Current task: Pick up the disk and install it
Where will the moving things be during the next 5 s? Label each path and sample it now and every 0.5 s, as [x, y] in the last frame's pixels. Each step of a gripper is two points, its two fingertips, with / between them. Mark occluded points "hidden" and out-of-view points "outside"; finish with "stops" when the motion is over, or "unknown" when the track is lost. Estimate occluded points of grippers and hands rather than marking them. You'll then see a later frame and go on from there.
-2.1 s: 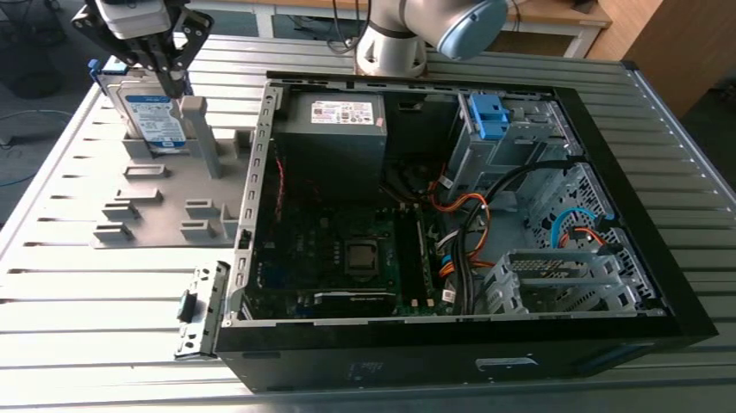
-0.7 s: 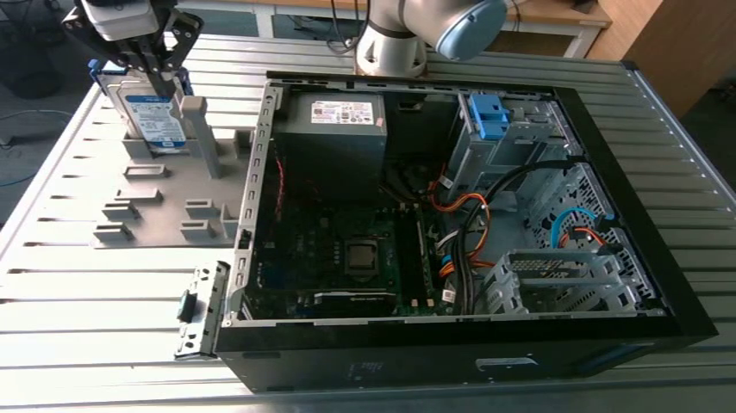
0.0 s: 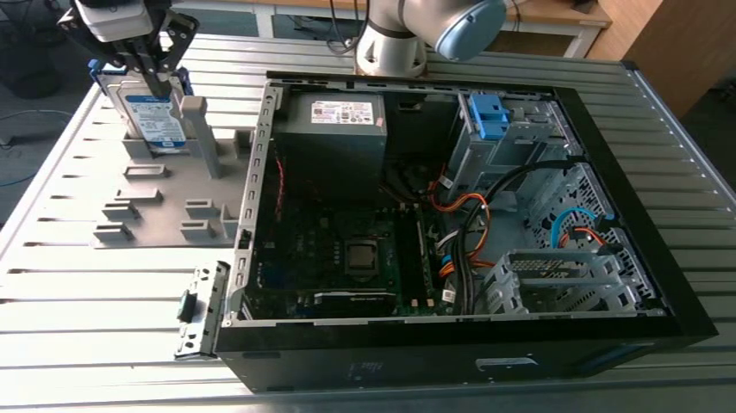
gripper: [165, 94]/[165, 94] [163, 95]/[163, 95] [161, 95]/[161, 95] [159, 95]/[159, 95] [157, 96]/[157, 96] [155, 96]/[154, 96] [153, 97]/[152, 97] [151, 97]/[151, 97] stops

